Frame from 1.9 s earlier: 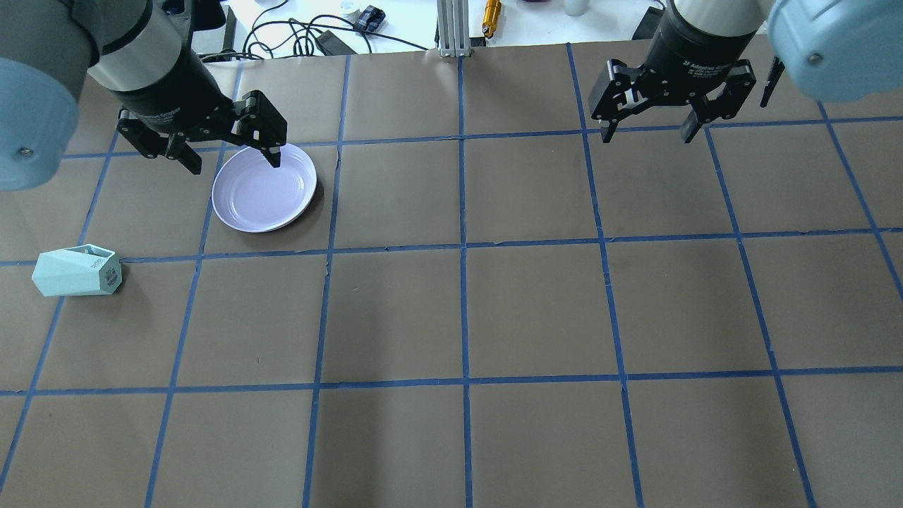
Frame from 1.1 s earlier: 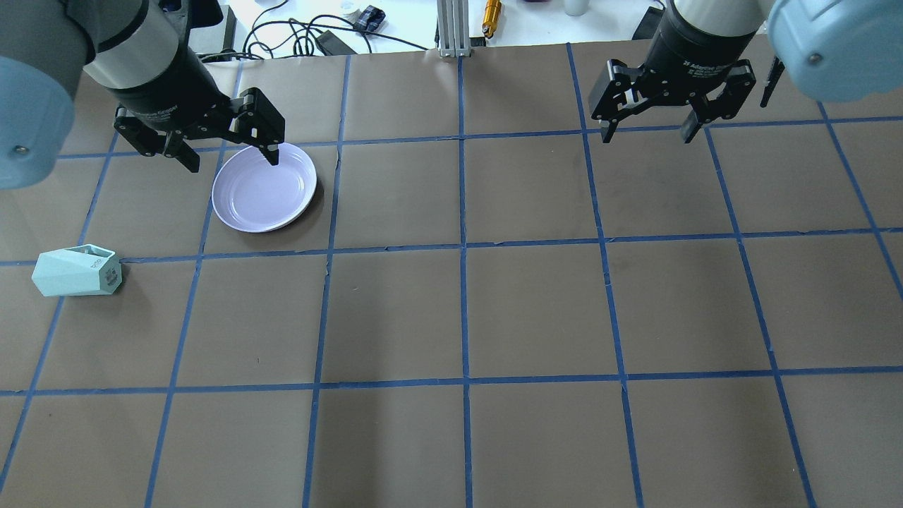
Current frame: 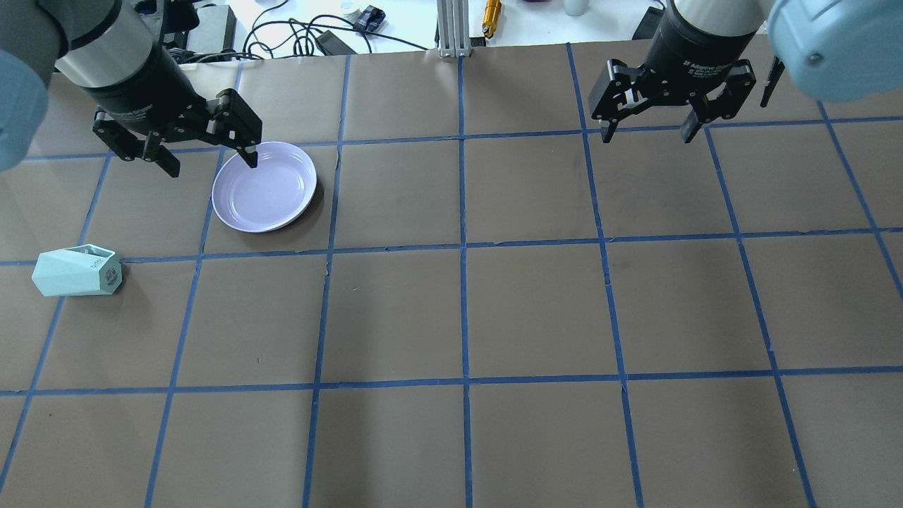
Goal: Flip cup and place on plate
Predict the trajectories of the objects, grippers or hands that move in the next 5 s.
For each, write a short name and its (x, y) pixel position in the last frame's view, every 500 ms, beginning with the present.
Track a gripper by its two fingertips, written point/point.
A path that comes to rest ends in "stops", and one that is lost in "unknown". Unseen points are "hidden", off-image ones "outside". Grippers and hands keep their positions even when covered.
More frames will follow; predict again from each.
robot's left gripper: (182, 172)/(252, 163) (98, 199)/(161, 193) (50, 213)/(104, 213) (11, 220)/(59, 225) outside/(30, 226) outside/(27, 236) (20, 254)/(41, 248) (26, 263)/(40, 255) (50, 268)/(53, 258) (65, 271)/(63, 260) (69, 269)/(66, 263)

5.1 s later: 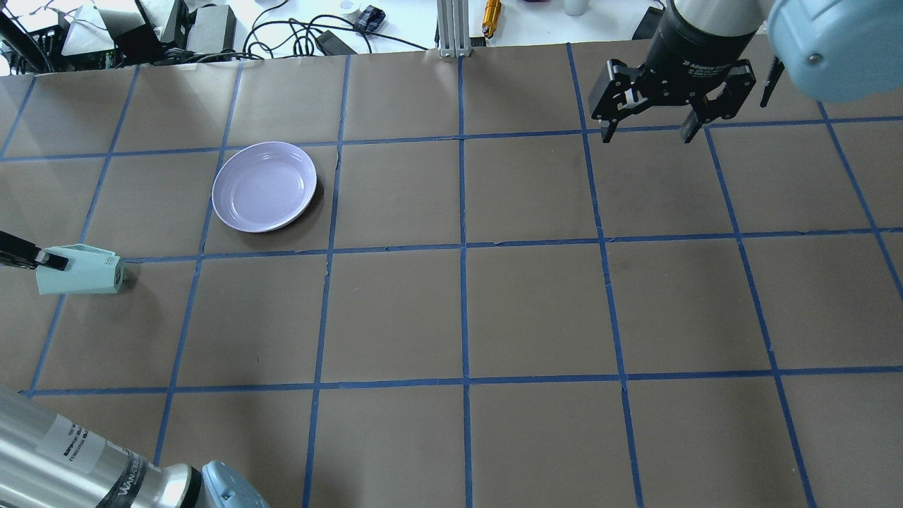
mint green faceted cup: (79, 271) (74, 256) (66, 238) (76, 223) (105, 212) (148, 211) (183, 198) (215, 181) (238, 173) (252, 181) (255, 183)
robot's left gripper: (68, 267)/(66, 264) (62, 262)/(62, 261) (51, 240)/(51, 239) (60, 210)/(61, 209) (106, 202)/(107, 201) (157, 205)/(159, 205) (204, 188)/(206, 188) (243, 176)/(245, 177) (252, 175)/(254, 176) (265, 183)/(267, 184) (261, 181)/(279, 190)

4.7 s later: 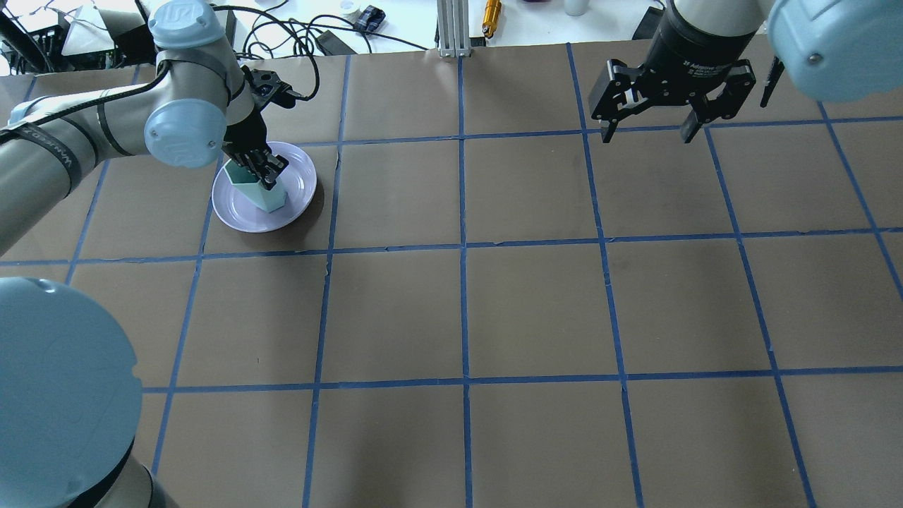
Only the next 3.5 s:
robot's left gripper: (266, 183)/(271, 186) (254, 173)/(285, 189) (244, 158)/(286, 179) (241, 153)/(294, 170) (230, 162)/(295, 167) (207, 188)/(279, 188) (199, 205)/(273, 203) (197, 199)/(271, 196)

